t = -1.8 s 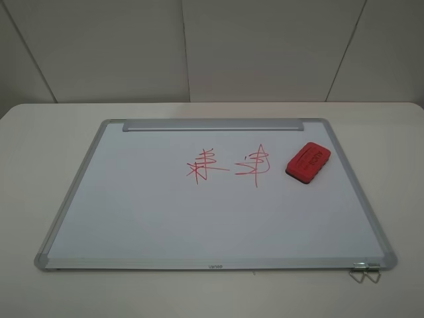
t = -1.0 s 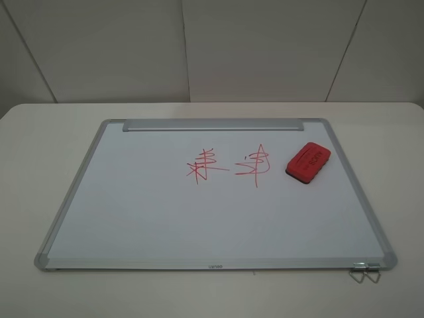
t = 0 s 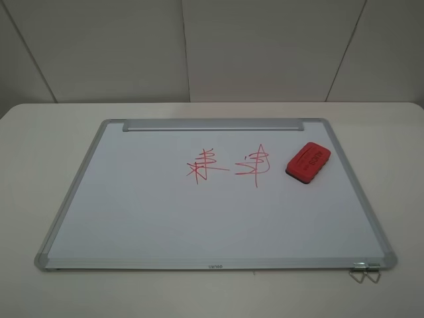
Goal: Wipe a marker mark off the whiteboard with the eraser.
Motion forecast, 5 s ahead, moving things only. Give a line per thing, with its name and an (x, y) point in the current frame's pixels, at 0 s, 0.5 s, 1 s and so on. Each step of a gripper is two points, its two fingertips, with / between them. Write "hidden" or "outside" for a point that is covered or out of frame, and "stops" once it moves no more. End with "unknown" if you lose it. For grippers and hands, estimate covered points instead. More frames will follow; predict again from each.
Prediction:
red whiteboard eraser: (308, 162) (308, 162) (308, 162) (308, 162) (308, 162) (308, 162) (310, 158) (312, 151) (308, 144) (247, 142) (206, 160)
black robot gripper: outside outside (308, 127)/(363, 142) (288, 133)/(335, 149) (287, 141)/(332, 159) (284, 148)/(326, 168) (288, 148)/(326, 164) (294, 145)/(328, 154) (291, 143)/(322, 144) (230, 143)/(261, 139) (189, 161)/(218, 155)

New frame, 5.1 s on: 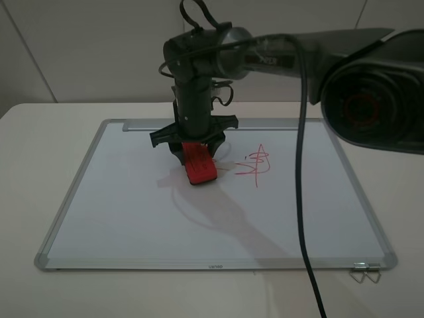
red whiteboard eraser: (199, 163) (204, 167) (214, 160) (219, 156) (196, 170) (182, 179) (202, 167) (221, 155) (222, 154) (214, 164) (191, 186)
black robot gripper: (183, 164)/(211, 158) (188, 169)/(217, 163) (198, 163)/(225, 155) (203, 160)/(228, 150) (180, 175)/(207, 162) (165, 185)/(192, 171) (186, 172)/(212, 160) (205, 159)/(231, 149) (207, 158)/(232, 149) (198, 168)/(224, 158) (173, 191)/(200, 178)

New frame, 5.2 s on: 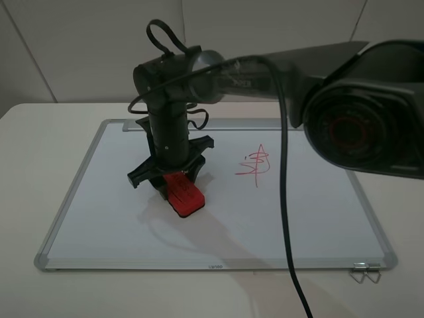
red whiteboard eraser: (183, 193) (212, 174) (302, 180) (342, 196) (340, 201) (338, 206) stops
black robot gripper: (165, 199)/(193, 184) (193, 180)/(223, 167) (283, 180)/(317, 176) (322, 193)/(359, 193) (321, 199)/(357, 197) (310, 202)/(360, 199) (355, 165)/(414, 161) outside outside outside outside

